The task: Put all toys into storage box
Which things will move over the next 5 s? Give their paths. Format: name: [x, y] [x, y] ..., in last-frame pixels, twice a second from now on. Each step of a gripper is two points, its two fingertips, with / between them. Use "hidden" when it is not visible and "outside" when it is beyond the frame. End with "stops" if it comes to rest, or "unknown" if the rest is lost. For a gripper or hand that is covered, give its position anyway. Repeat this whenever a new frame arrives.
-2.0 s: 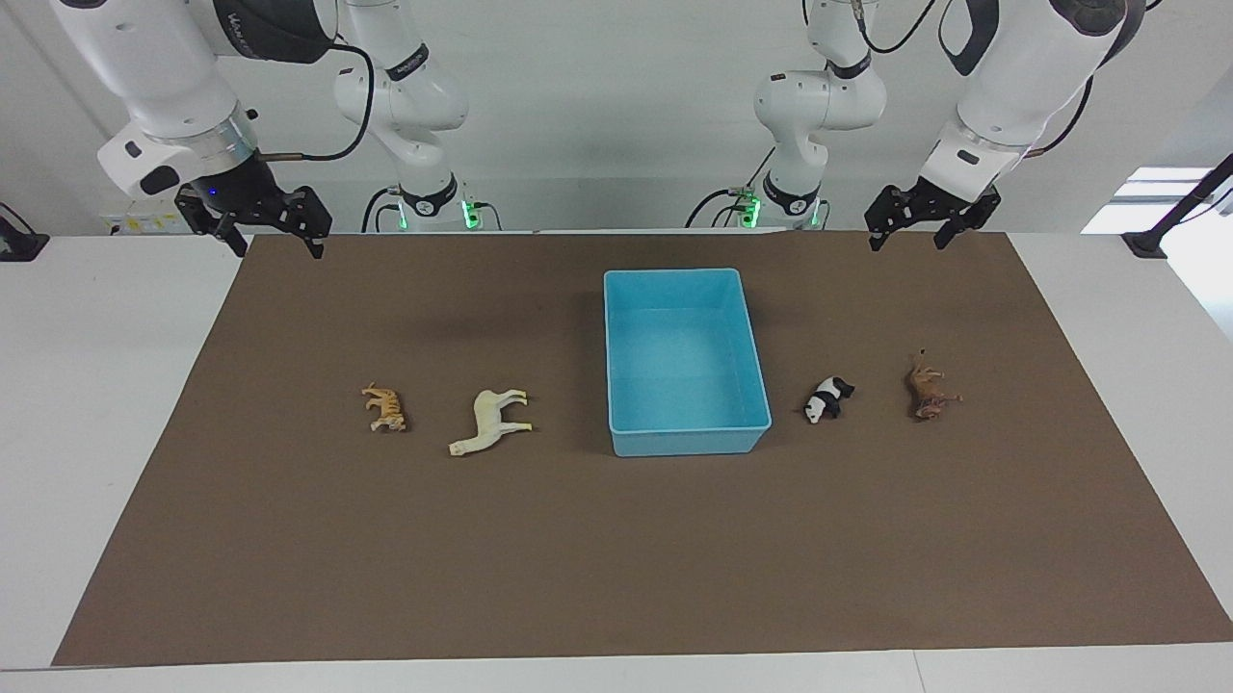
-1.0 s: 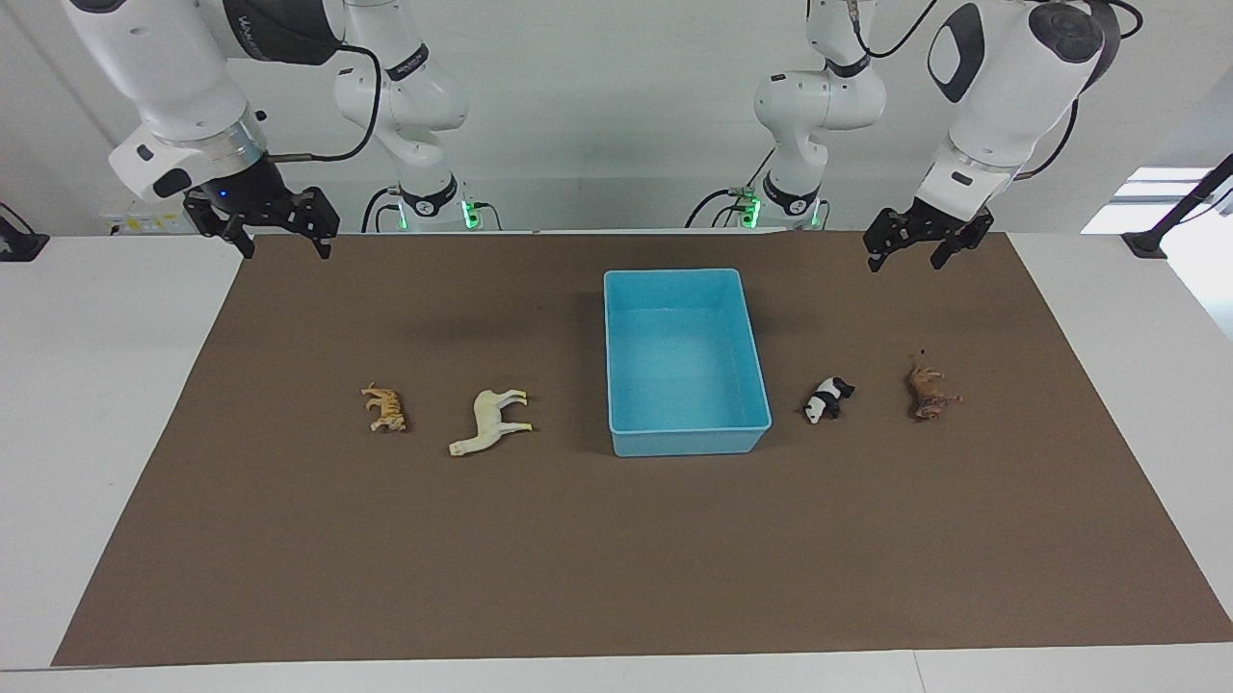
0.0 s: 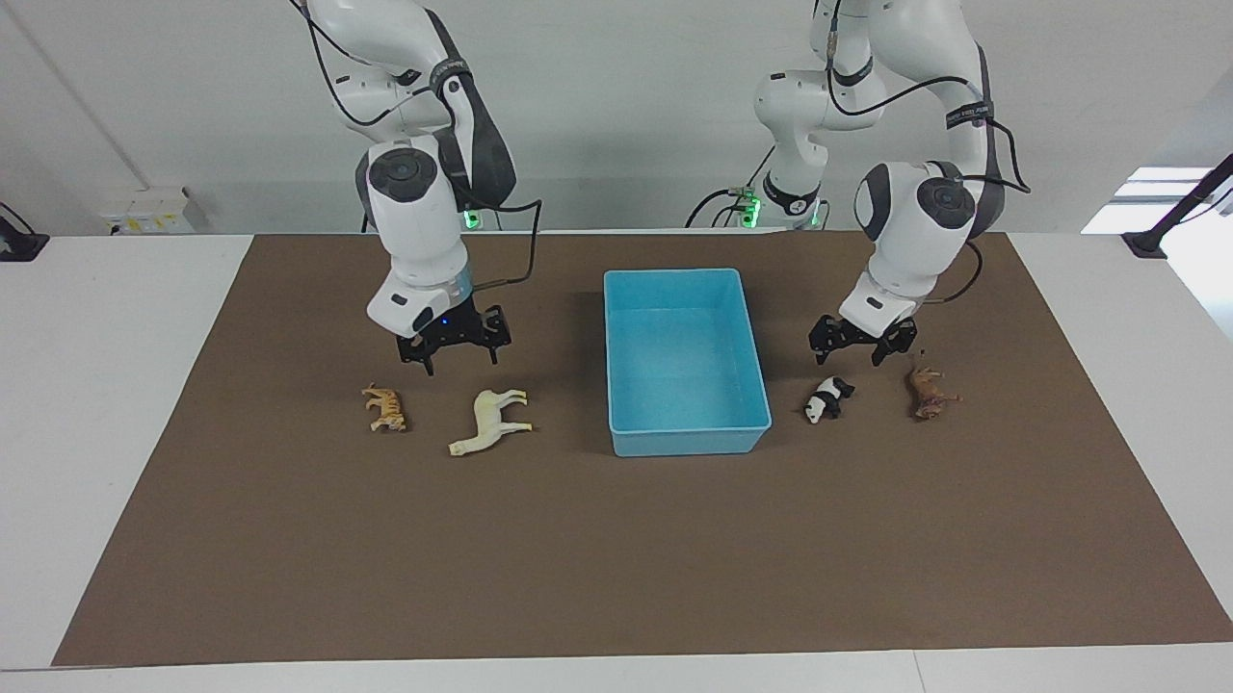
cream toy llama: [491, 420] [491, 420] [491, 420] [491, 420] [494, 421] [491, 420] [452, 401] [473, 373] [552, 348] [632, 324] [672, 332]
black and white toy panda: [828, 398] [828, 398] [828, 398] [828, 398] [832, 396] [844, 391] [781, 359] [723, 338] [715, 341] [707, 344] [703, 345]
robot's left gripper: [823, 360]/[874, 360] [823, 368]/[876, 376] [828, 383]/[881, 393] [809, 388]/[860, 400] [817, 391]/[845, 397] [832, 389]/[851, 391] [774, 344]/[785, 343] [697, 338]/[727, 330] [770, 340]/[823, 325] [891, 374]/[939, 357] [921, 390]/[964, 374]
robot's right gripper: [431, 369]/[490, 359] [454, 410]/[508, 399] [469, 417]/[521, 407] [471, 422]/[521, 411] [483, 423]/[507, 418] [480, 421]/[503, 417] [433, 398]/[460, 394] [409, 372]/[438, 369] [482, 344]/[511, 342] [641, 301]/[667, 299] [655, 325]/[686, 323]

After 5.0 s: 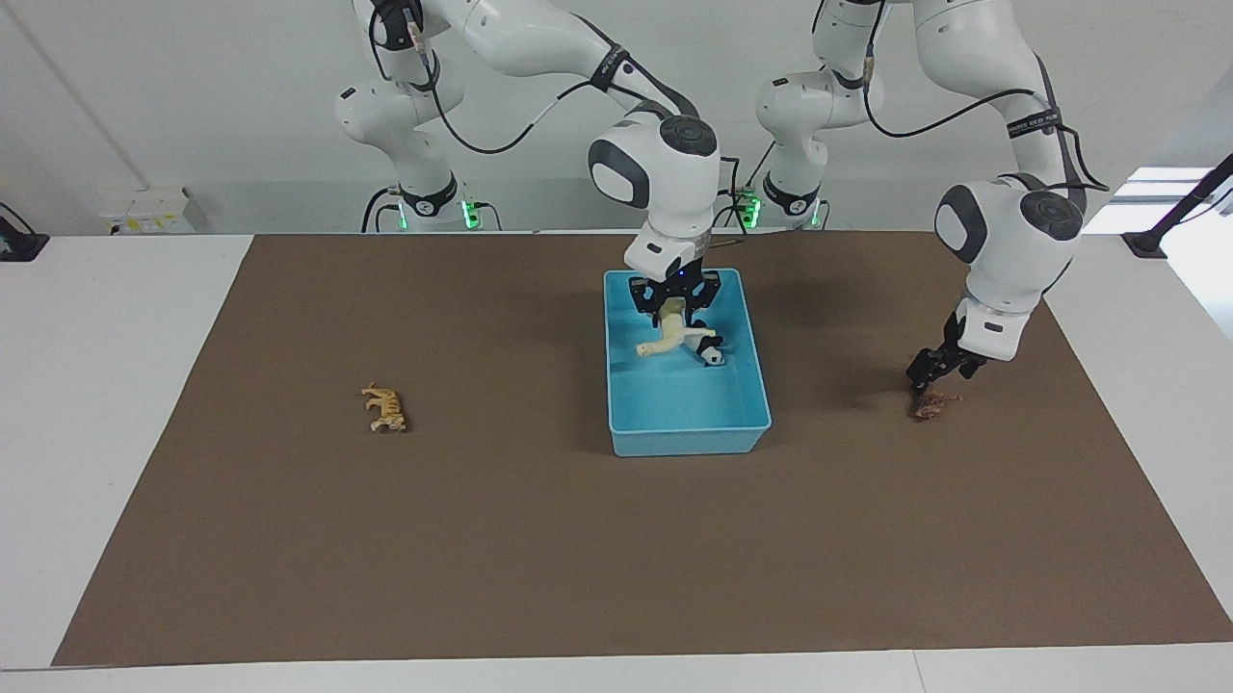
brown toy lion: [929, 393] [929, 393] [929, 393] [929, 393] [937, 399] [937, 403] [898, 387] [765, 337] [676, 379] [659, 410] [659, 410]
robot's left gripper: [920, 390]/[964, 374] [919, 380]/[964, 368] [908, 377]/[951, 366] [897, 375]/[940, 365] [910, 375]/[924, 373] [902, 374]/[908, 373] [831, 346]/[836, 344] [685, 296]/[689, 294] [675, 302]/[702, 289] [786, 301]/[835, 283] [878, 280]/[937, 274]
robot's right gripper: [656, 325]/[685, 323] [614, 333]/[670, 333] [456, 358]/[522, 363] [342, 304]/[410, 310] [294, 279]/[362, 286] [276, 294]/[341, 300] [342, 361]/[398, 359] [358, 396]/[412, 385] [361, 408]/[412, 396] [375, 413]/[403, 407] [379, 411]/[401, 405]

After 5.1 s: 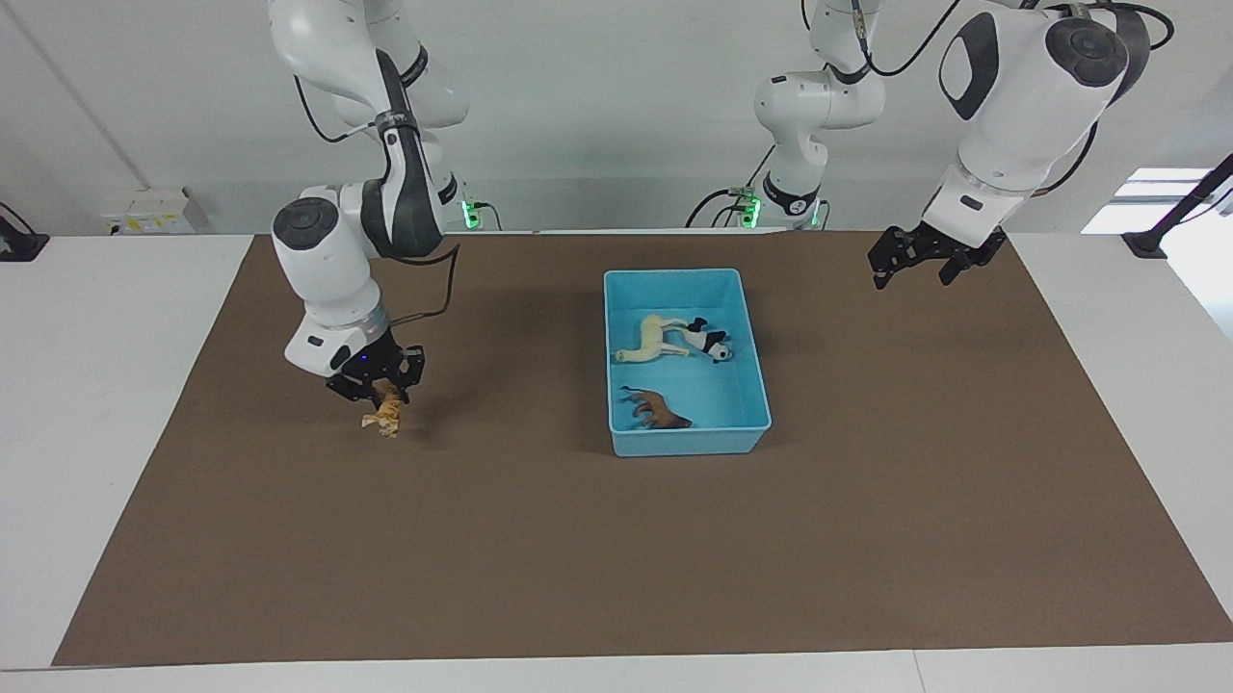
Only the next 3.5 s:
orange toy tiger: [385, 410] [560, 349] [642, 337] [684, 358] [696, 375] stops
robot's right gripper: [382, 406]/[405, 400] [553, 345]/[578, 340] [657, 332]/[680, 327] [635, 320]/[692, 314] [488, 373]/[552, 369] [335, 335]/[404, 334] [287, 254]/[356, 255] [264, 266]/[334, 270]

